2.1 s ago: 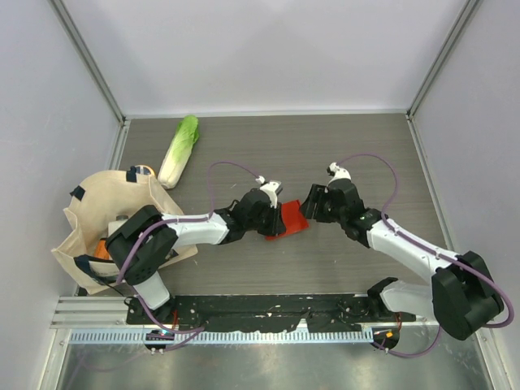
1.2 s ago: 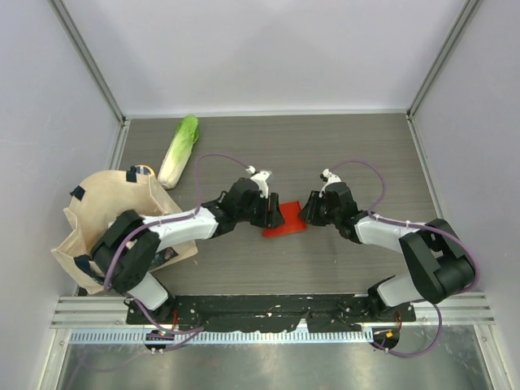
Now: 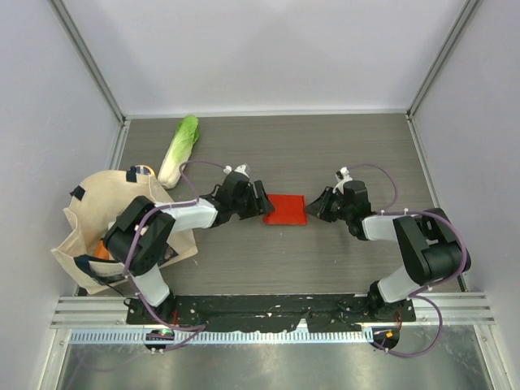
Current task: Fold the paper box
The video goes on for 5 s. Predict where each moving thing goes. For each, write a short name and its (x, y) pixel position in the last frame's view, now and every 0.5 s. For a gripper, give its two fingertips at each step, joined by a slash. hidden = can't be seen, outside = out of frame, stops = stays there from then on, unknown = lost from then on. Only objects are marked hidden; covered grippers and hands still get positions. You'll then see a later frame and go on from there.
red paper box: (284, 210) (286, 208) (278, 209) (270, 213) (267, 222) (270, 218) (275, 233) (278, 241) (281, 248) stops
robot's left gripper: (258, 212)/(273, 208) (274, 211)/(280, 206) (266, 213)/(271, 208) (254, 219)/(258, 213) (253, 226)/(257, 219) (250, 217)/(260, 204) (240, 198)/(251, 199) (255, 216)/(264, 223) (262, 221)/(268, 227) (263, 218)/(270, 224) (268, 220)/(270, 222)
robot's right gripper: (306, 210)/(307, 210) (307, 210)/(308, 210) (292, 213)/(309, 211) (265, 244)/(280, 226) (269, 231)/(278, 221) (276, 229)/(283, 222) (278, 240)/(285, 235) (281, 250)/(287, 245) stops

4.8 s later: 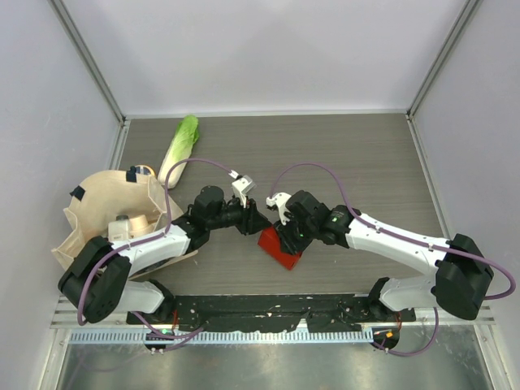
red paper box: (280, 247) (281, 247) (282, 244) (282, 241) (281, 239) (281, 236) (283, 233) stops
robot's right gripper: (282, 250)/(288, 245) (282, 250)/(288, 245) (283, 247)/(289, 241) (283, 243)/(289, 237) (283, 241)/(289, 236) (282, 236)/(288, 231) (280, 234)/(293, 225) (294, 231)/(312, 225) (305, 231)/(312, 230) (304, 240)/(311, 239) (305, 237)/(307, 236)

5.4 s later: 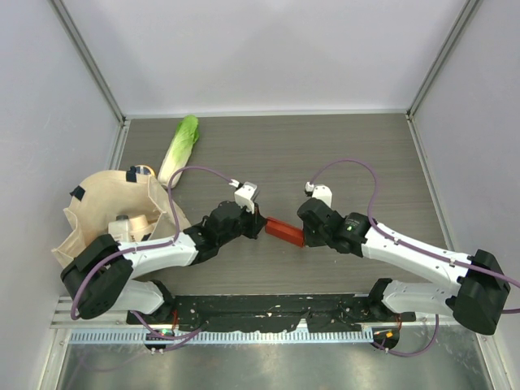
robot's left gripper: (266, 220)/(267, 220) (266, 220)/(266, 220) (267, 221)/(267, 221) (268, 222)/(268, 222) (268, 222)/(268, 222) (268, 222)/(268, 222) (268, 222)/(269, 222) (259, 229)/(271, 235) (258, 214)/(273, 215) (263, 220)/(272, 219) (269, 224)/(272, 224)
robot's right gripper: (305, 236)/(305, 236) (305, 231)/(305, 232) (307, 233)/(307, 233) (310, 234)/(310, 234) (302, 228)/(322, 231) (308, 224)/(316, 239) (297, 230)/(300, 246) (301, 229)/(302, 239) (301, 229)/(304, 238) stops

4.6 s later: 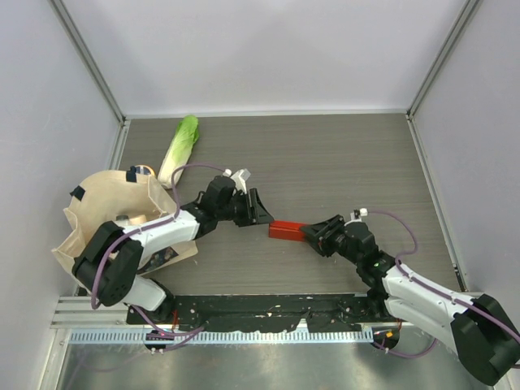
red paper box: (290, 231) (291, 230) (292, 230) (292, 231) (290, 235) (290, 235) (292, 223) (299, 182) (295, 147) (293, 138) (292, 136)
robot's left gripper: (264, 221)/(273, 219) (269, 224)/(272, 223) (270, 223)/(273, 223) (271, 224)/(275, 224) (256, 247)/(267, 249) (262, 226)/(278, 227) (274, 225)/(281, 225) (284, 178)/(291, 177) (278, 138)/(284, 136) (272, 139)/(287, 136) (268, 131)/(287, 131)
robot's right gripper: (301, 229)/(304, 237) (300, 228)/(309, 236) (307, 225)/(320, 228) (309, 229)/(314, 230) (306, 249)/(314, 252) (306, 242)/(316, 247) (304, 231)/(311, 234) (311, 185)/(318, 188) (301, 140)/(309, 143) (296, 135)/(312, 139) (329, 148)/(351, 153)

